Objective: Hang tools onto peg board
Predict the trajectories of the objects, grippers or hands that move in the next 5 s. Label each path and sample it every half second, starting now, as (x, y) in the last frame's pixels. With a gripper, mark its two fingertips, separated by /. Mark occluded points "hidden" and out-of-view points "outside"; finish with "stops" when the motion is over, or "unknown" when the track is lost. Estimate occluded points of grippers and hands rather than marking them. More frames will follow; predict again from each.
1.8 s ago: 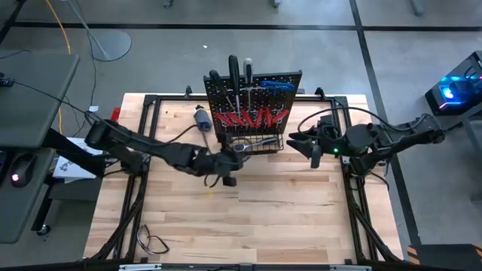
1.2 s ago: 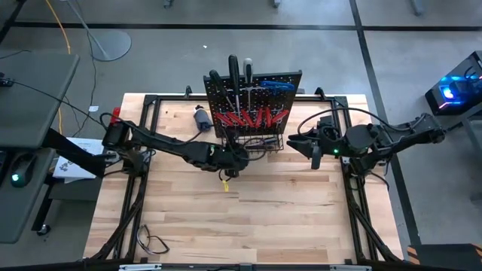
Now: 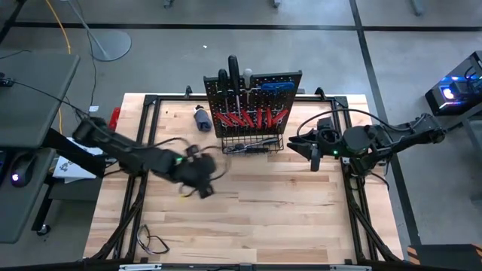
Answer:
rolled gray work gloves: (202, 119) (202, 119) (202, 119) (202, 119) (199, 125) (202, 138) (182, 144) (182, 163) (215, 153) (236, 144) (238, 139)
robot's left gripper: (217, 169)/(218, 170) (186, 136)/(187, 136) (195, 110)/(199, 110) (201, 114)/(208, 112) (193, 122)/(202, 119) (202, 143)/(204, 143) (185, 142)/(186, 143) (190, 165)/(191, 166) (233, 165)/(234, 167) (246, 147)/(246, 149) (247, 138)/(247, 149)

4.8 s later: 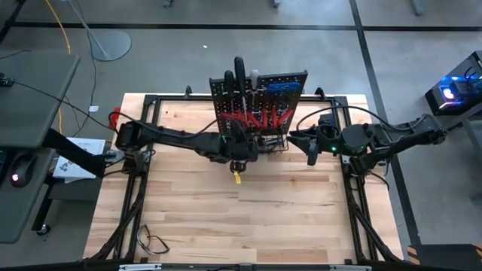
safety glasses: (151, 241) (151, 241) (151, 241) (151, 241) (151, 241) hidden hidden (240, 155) (266, 141) stops
robot's left gripper: (247, 139)/(248, 144) (241, 140)/(242, 154) (202, 184)/(201, 198) (153, 235)/(141, 249) (152, 248)/(143, 264) (149, 247)/(146, 256) (170, 222)/(170, 223) (248, 173)/(248, 174) (279, 149)/(279, 149) (272, 144)/(271, 148) (269, 138)/(268, 146)
robot's right gripper: (286, 137)/(288, 133) (286, 138)/(288, 134) (287, 139)/(289, 134) (287, 139)/(289, 135) (287, 139)/(289, 135) (287, 139)/(289, 135) (289, 135)/(290, 131) (299, 124)/(299, 120) stops

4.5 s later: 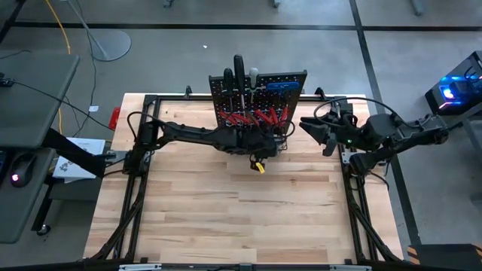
robot's left gripper: (272, 144)/(271, 148) (269, 138)/(268, 146) (266, 176)/(265, 179) (233, 163)/(233, 163) (205, 150)/(205, 150) (203, 152)/(203, 152) (203, 152)/(203, 152) (203, 152)/(203, 152) (202, 152)/(202, 152) (192, 149)/(192, 149) (190, 152)/(190, 152)
robot's right gripper: (299, 123)/(300, 119) (298, 124)/(299, 120) (298, 125)/(299, 121) (298, 125)/(299, 122) (298, 123)/(298, 123) (298, 143)/(298, 143) (291, 138)/(291, 138) (296, 141)/(296, 141) (294, 158)/(294, 158) (298, 159)/(298, 159) (303, 153)/(303, 153)

